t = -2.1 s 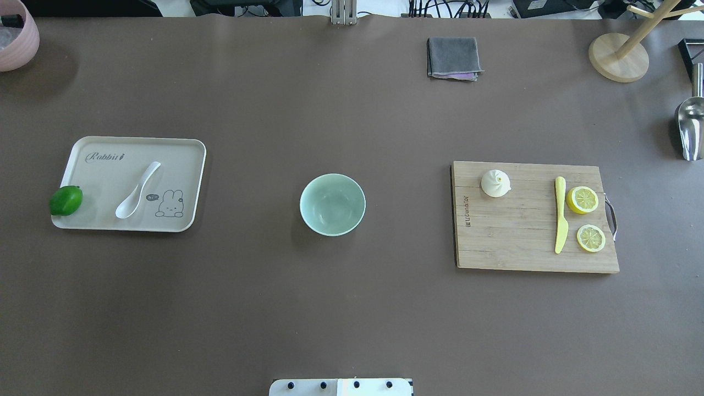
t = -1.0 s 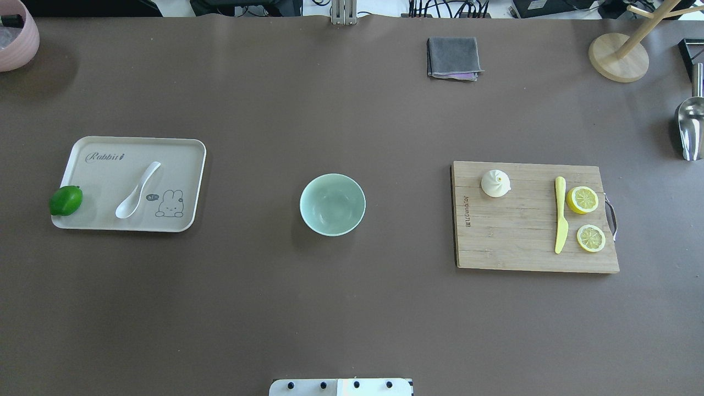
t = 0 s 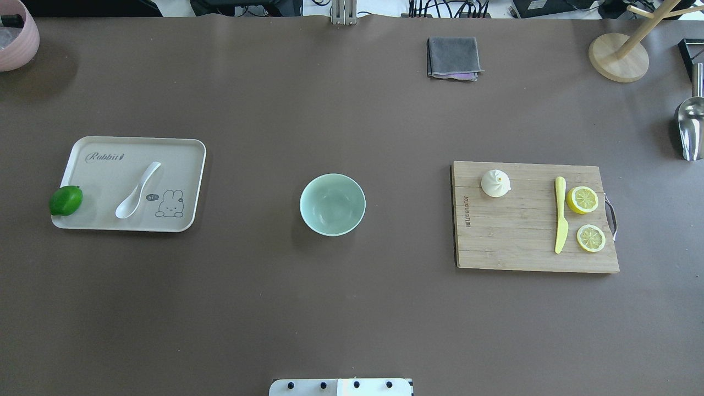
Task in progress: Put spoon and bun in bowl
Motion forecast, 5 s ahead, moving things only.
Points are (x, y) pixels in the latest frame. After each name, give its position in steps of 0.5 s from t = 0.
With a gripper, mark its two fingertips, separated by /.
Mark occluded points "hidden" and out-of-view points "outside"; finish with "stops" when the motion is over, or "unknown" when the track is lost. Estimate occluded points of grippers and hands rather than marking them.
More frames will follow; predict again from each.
white ceramic spoon: (137, 191) (137, 191) (137, 191) (137, 191) (137, 191) (137, 191) (137, 191) (137, 191) (139, 192) (144, 190) (154, 167)
robot's left gripper: outside outside (20, 104)/(58, 119) (102, 127)/(138, 140) (130, 144)/(167, 155) (132, 151)/(167, 163) (132, 165)/(167, 177) (138, 178)/(169, 189) (140, 183)/(162, 192) (150, 186)/(154, 188) (155, 164)/(157, 165)
robot's right gripper: outside outside outside outside outside outside (689, 150)/outside (677, 153)/outside (673, 152)/outside (664, 152)/(697, 145) (643, 152)/(677, 145)

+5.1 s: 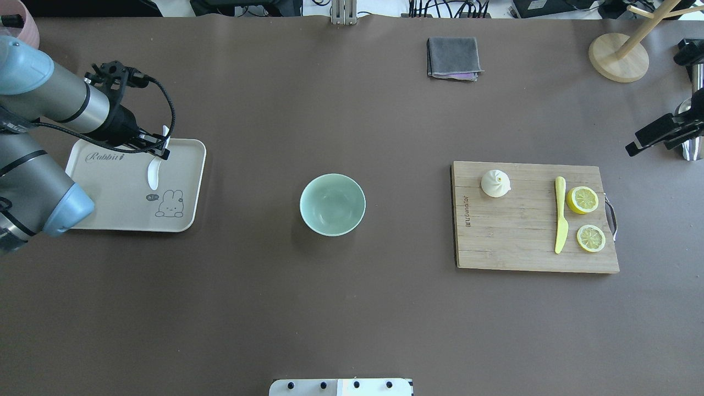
white ceramic spoon: (157, 161) (216, 150) (270, 158) (298, 167) (305, 171) (316, 183) (326, 192) (328, 197) stops
white steamed bun: (496, 183) (496, 183) (496, 183) (496, 183) (492, 181) (484, 167) (480, 152) (477, 146) (467, 142) (419, 147) (389, 159)
robot's left gripper: (166, 155)/(168, 156) (225, 140)/(227, 140) (274, 150)/(277, 150) (303, 160)/(306, 159) (308, 162)/(311, 162) (321, 172)/(324, 172) (328, 187)/(330, 187) (329, 186)/(332, 186) (312, 173)/(346, 172) (253, 110)/(292, 113) (120, 46)/(161, 61)
robot's right gripper: (628, 153)/(663, 147) (577, 165)/(614, 161) (507, 171)/(547, 171) (489, 179)/(528, 179) (487, 189)/(505, 188) (480, 168)/(489, 168) (481, 153)/(486, 153) (477, 148)/(482, 148) (468, 145)/(473, 146) (421, 149)/(426, 150) (375, 156)/(380, 156)

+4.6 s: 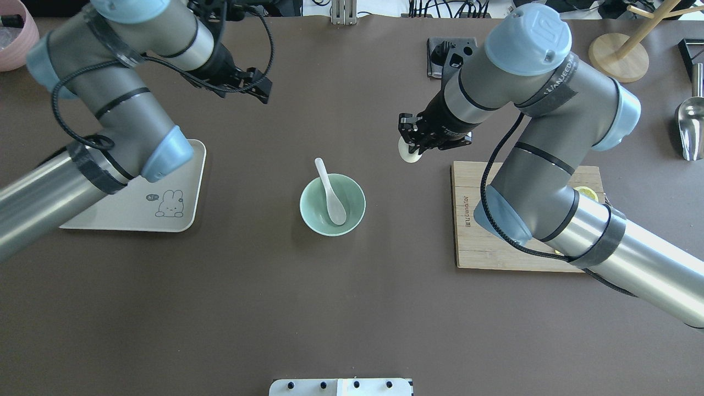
white steamed bun: (410, 148) (385, 161) (359, 174) (334, 186) (338, 206) (327, 218) stops
robot's left gripper: (229, 95)/(268, 101) (104, 40)/(146, 55) (76, 32)/(120, 47) (77, 29)/(120, 44) (68, 37)/(112, 52) (15, 21)/(63, 39) outside outside outside outside outside
robot's right gripper: (412, 150)/(417, 151) (366, 155)/(371, 156) (331, 170)/(336, 170) (330, 188)/(337, 188) (339, 179)/(373, 180) (458, 148)/(500, 143) (624, 129)/(664, 124) outside outside outside outside

